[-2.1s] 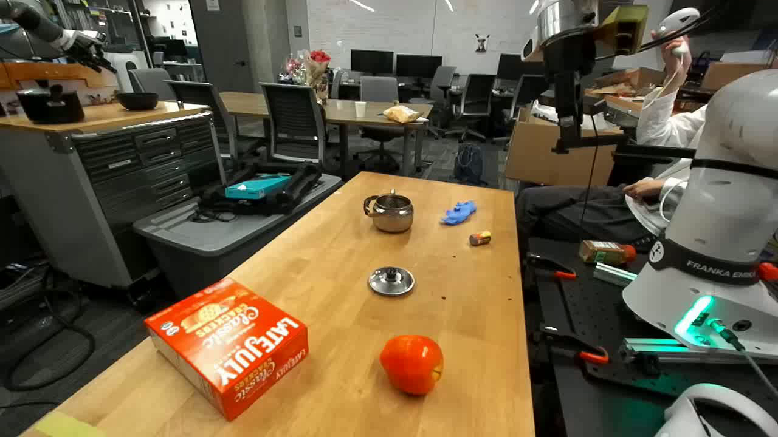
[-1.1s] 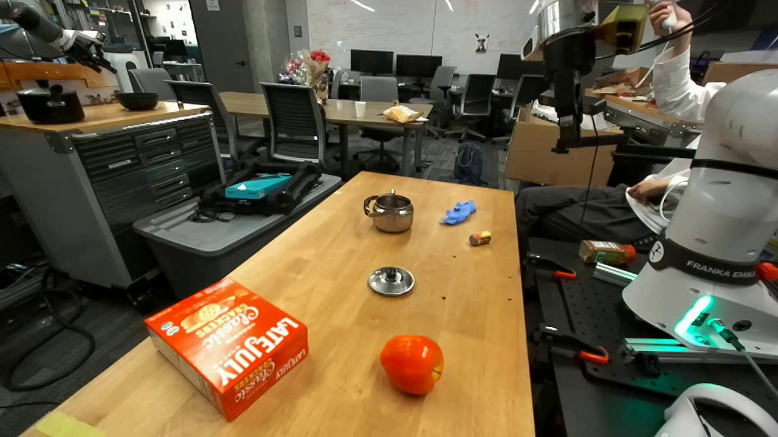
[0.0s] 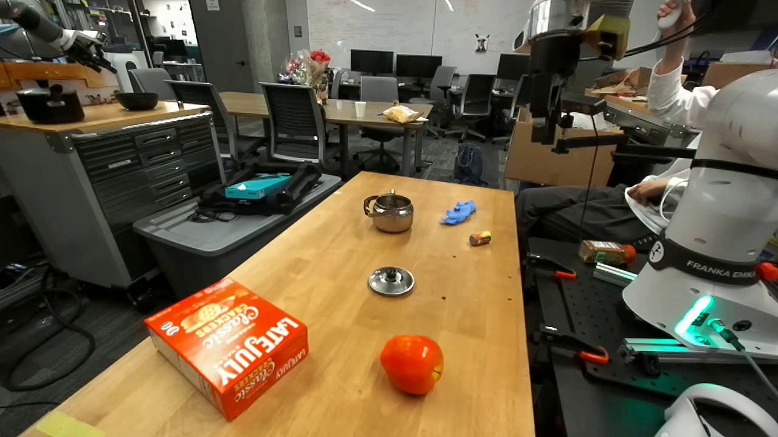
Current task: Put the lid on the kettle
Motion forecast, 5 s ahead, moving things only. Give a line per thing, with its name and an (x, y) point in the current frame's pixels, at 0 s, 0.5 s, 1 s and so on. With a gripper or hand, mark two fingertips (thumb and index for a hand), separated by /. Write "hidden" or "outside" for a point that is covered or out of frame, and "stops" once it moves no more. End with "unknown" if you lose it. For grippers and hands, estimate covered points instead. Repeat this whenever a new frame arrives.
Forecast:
human hand on the left: (672, 4)/(659, 11) (654, 14)/(642, 22) (661, 5)/(649, 13) (678, 13)/(666, 18) (676, 30)/(662, 36) (653, 28)/(639, 34) (641, 41)/(627, 47) (644, 43)/(628, 49) (646, 45)/(630, 51) stops
gripper: (546, 144)/(537, 143) (516, 153)/(504, 155) (499, 175)/(487, 182) (497, 180)/(486, 187) (497, 180)/(486, 187) (476, 184)/(468, 196) (439, 204)/(431, 219) (420, 232)/(419, 251) (406, 253)/(408, 275) (395, 260)/(396, 282) (390, 272)/(391, 282)

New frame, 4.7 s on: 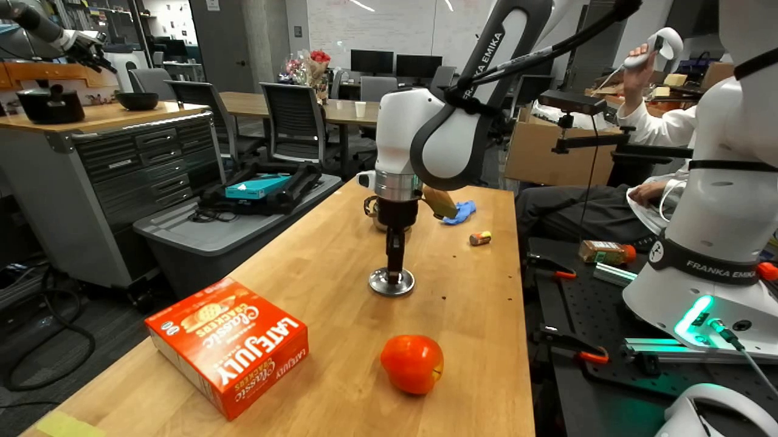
round steel lid: (391, 280) (389, 280) (385, 271) (384, 237) (390, 202) (412, 184) (419, 179) (412, 188) (402, 199) (397, 199) (394, 196)
human hand on the left: (647, 46)/(631, 52) (652, 38)/(637, 44) (644, 33)/(630, 39) (641, 34)/(628, 38) (635, 47)/(622, 50) (621, 63)/(610, 66) (610, 74)/(599, 76) (610, 74)/(599, 76) (611, 72)/(599, 74) (608, 73)/(596, 76) (604, 75)/(592, 78)
gripper: (392, 267)/(393, 283) (388, 273)/(389, 280) (385, 266)/(385, 273) (384, 231)/(383, 236) (391, 196)/(388, 200) (414, 179)/(410, 182) (423, 174)/(418, 177) (414, 178)/(408, 179) (406, 189)/(401, 191) (395, 200)/(391, 203) (392, 194)/(388, 197)

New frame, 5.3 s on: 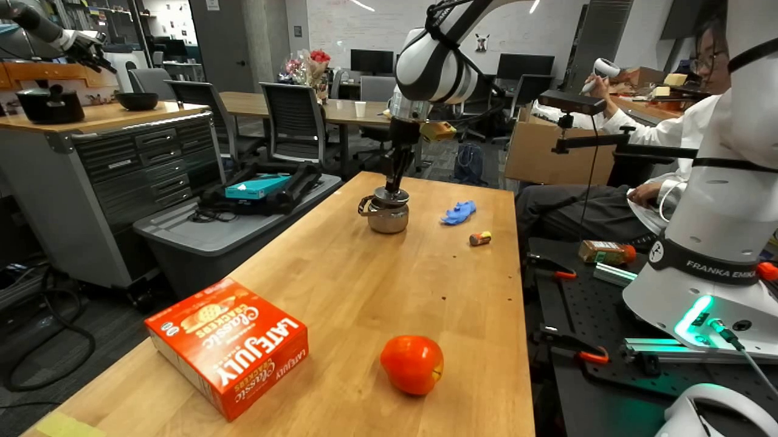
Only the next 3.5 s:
human hand on the left: (601, 76)/(590, 79) (596, 78)/(585, 81) (593, 82)/(582, 85) (592, 86)/(581, 89) (599, 79)/(588, 81) (610, 62)/(599, 65) (627, 40)/(613, 44) (637, 23)/(623, 28)

